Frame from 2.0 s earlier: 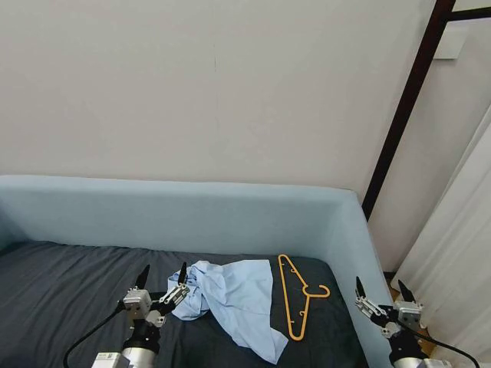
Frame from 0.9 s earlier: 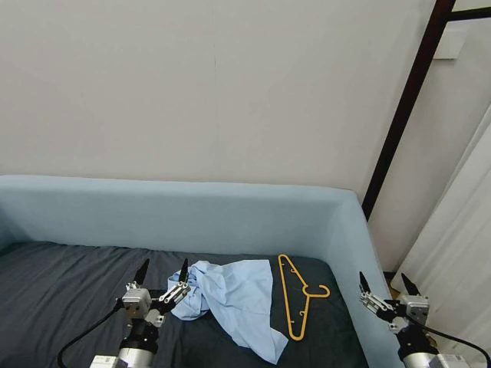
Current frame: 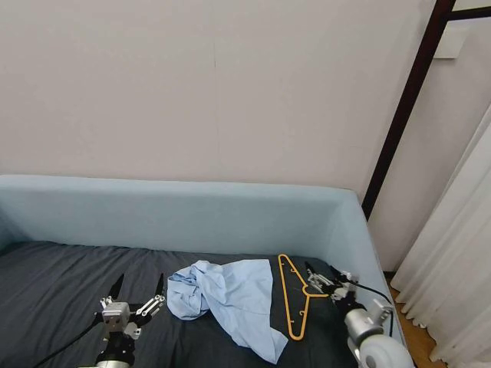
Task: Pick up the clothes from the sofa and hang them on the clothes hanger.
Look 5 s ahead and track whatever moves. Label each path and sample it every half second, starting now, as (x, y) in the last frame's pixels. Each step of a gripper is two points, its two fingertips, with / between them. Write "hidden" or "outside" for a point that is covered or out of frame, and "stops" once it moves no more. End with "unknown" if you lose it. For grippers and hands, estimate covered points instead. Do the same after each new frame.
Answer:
light blue shirt: (232, 302) (232, 302) (232, 302) (232, 302) (232, 302) (227, 294) (221, 249) (215, 194) (224, 215) (236, 255) (248, 296)
robot's left gripper: (125, 276)/(161, 275) (115, 282)/(151, 279) (113, 281)/(149, 277) (108, 284)/(145, 277) (106, 287)/(144, 280) (103, 287)/(141, 280) (99, 287)/(137, 281) (93, 289)/(131, 282) (99, 289)/(135, 282) (96, 289)/(134, 281) (96, 294)/(133, 287)
robot's right gripper: (333, 268)/(311, 263) (265, 257)/(246, 264) (235, 269)/(219, 285) (235, 274)/(219, 287) (234, 285)/(230, 289) (226, 275)/(226, 275) (220, 179)/(220, 179) (210, 123)/(210, 123) (225, 110)/(225, 110) (247, 146)/(247, 146) (259, 232)/(258, 232)

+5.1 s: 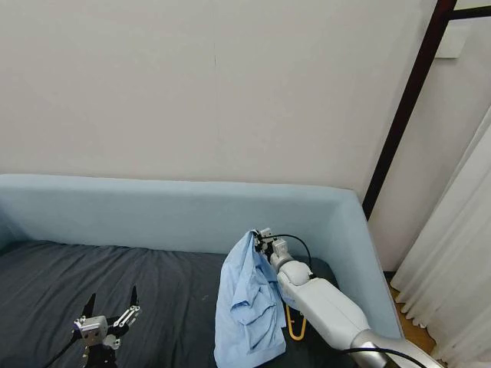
light blue shirt: (251, 304) (251, 301) (251, 300) (251, 300) (251, 300) (251, 299) (250, 298) (249, 296) (249, 295) (251, 273) (252, 234)
robot's right gripper: (256, 230)/(254, 230) (279, 230)/(267, 236) (269, 273)/(262, 299) (277, 330)/(281, 363) (276, 326)/(276, 356) (281, 320)/(275, 347) (277, 320)/(269, 345) (268, 328)/(265, 339) (268, 336)/(268, 336) (254, 274)/(254, 274) (259, 138)/(258, 138)

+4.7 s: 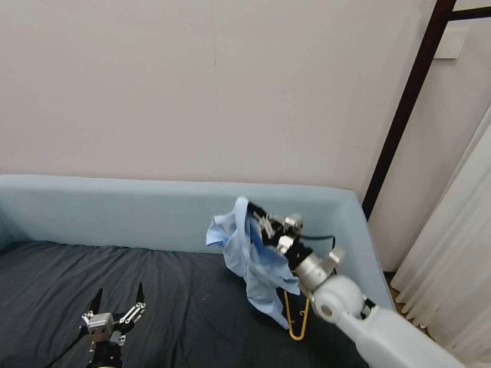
light blue shirt: (253, 258) (251, 217) (256, 228) (262, 256) (261, 257) (260, 257) (261, 258) (263, 258) (252, 276) (242, 295) (233, 309)
robot's left gripper: (103, 291)/(139, 285) (99, 290)/(136, 283) (107, 289)/(143, 282) (162, 273)/(191, 286) (213, 272)/(237, 287) (240, 263)/(261, 276) (257, 270)/(269, 277) (257, 273)/(257, 273) (216, 217)/(216, 217) (181, 188)/(181, 188) (204, 262)/(205, 263)
robot's right gripper: (249, 209)/(249, 209) (263, 90)/(262, 90) (301, 75)/(301, 75) (275, 188)/(274, 188) (272, 183)/(272, 183) (270, 178)/(270, 178) (268, 175)/(268, 175) (278, 176)/(278, 176) (307, 147)/(307, 147) (319, 109)/(319, 109) (255, 224)/(255, 224)

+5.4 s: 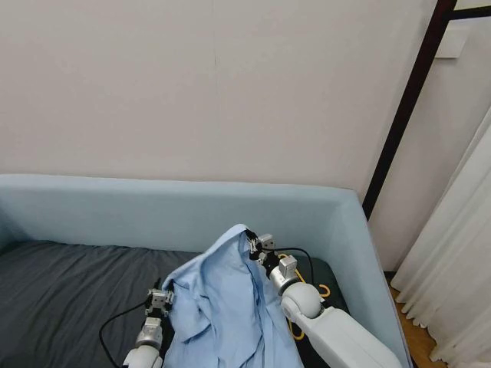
robot's left gripper: (160, 280)/(171, 281) (138, 289)/(163, 291) (183, 285)/(208, 293) (211, 279)/(231, 293) (215, 284)/(235, 296) (213, 279)/(232, 287) (217, 279)/(229, 284) (223, 287)/(223, 287) (220, 285)/(221, 286) (214, 273)/(221, 276) (212, 274)/(212, 274)
robot's right gripper: (247, 230)/(247, 231) (253, 221)/(252, 221) (253, 218)/(252, 218) (253, 217)/(253, 217) (256, 215)/(256, 215) (257, 215)/(257, 215) (261, 216)/(261, 216) (265, 218)/(264, 218) stops

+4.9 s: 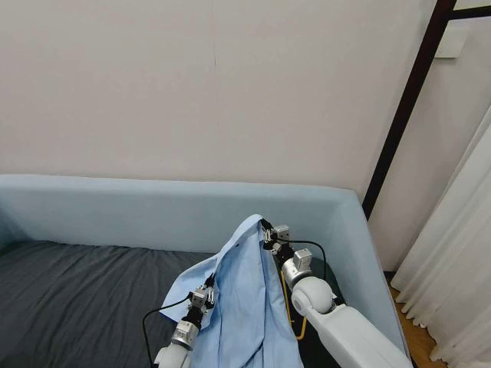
light blue shirt: (236, 305) (232, 291) (239, 256) (249, 222) (234, 248) (201, 287) (204, 291) stops
orange clothes hanger: (300, 297) (300, 297) (300, 297) (300, 297) (300, 297) (300, 297) (300, 297) (300, 297) (300, 297) (301, 297) (299, 285)
robot's left gripper: (213, 274)/(214, 275) (199, 237)/(199, 237) (181, 166)/(181, 166) (186, 160)/(186, 160) (171, 152)/(171, 152) (172, 165)/(172, 165) (166, 168)/(166, 168) (166, 172)/(166, 172) (167, 173)/(167, 173) stops
robot's right gripper: (263, 220)/(263, 220) (270, 212)/(270, 212) (291, 157)/(291, 157) (316, 117)/(316, 117) (319, 109)/(319, 109) (289, 165)/(289, 165) (298, 250)/(287, 251) (315, 284)/(292, 286) (316, 302)/(294, 301) (313, 308)/(303, 308) (314, 303)/(313, 303)

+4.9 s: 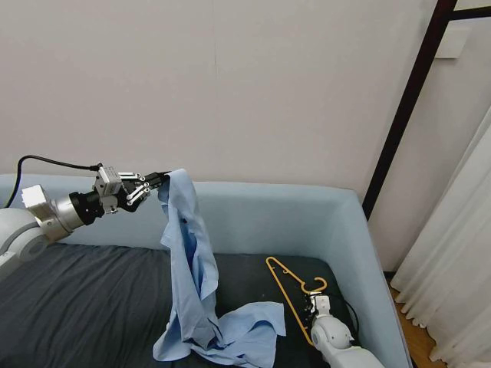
light blue shirt: (204, 292) (204, 296) (207, 305) (206, 304) (208, 304) (210, 303) (213, 303) (217, 302) stops
orange clothes hanger: (300, 297) (295, 233) (264, 234) (232, 264) (238, 260) (244, 256) (246, 252) (262, 253) (267, 253) (255, 245) (256, 241)
robot's left gripper: (170, 174)/(170, 174) (170, 179)/(170, 179) (176, 201)/(176, 201) (175, 197)/(175, 197) (179, 194)/(179, 194) (184, 199)/(184, 199) (193, 203)/(193, 203) (194, 206)/(194, 206) (199, 214)/(199, 214) (209, 235)/(209, 235) (200, 202)/(200, 202)
robot's right gripper: (313, 305)/(312, 305) (316, 255)/(315, 255) (298, 241)/(296, 242) (271, 267)/(270, 268) (265, 266)/(264, 267) (291, 257)/(290, 258) (276, 258)/(275, 259) (290, 260)/(288, 260) (295, 260)/(294, 261) (286, 249)/(284, 250) (285, 245)/(284, 246)

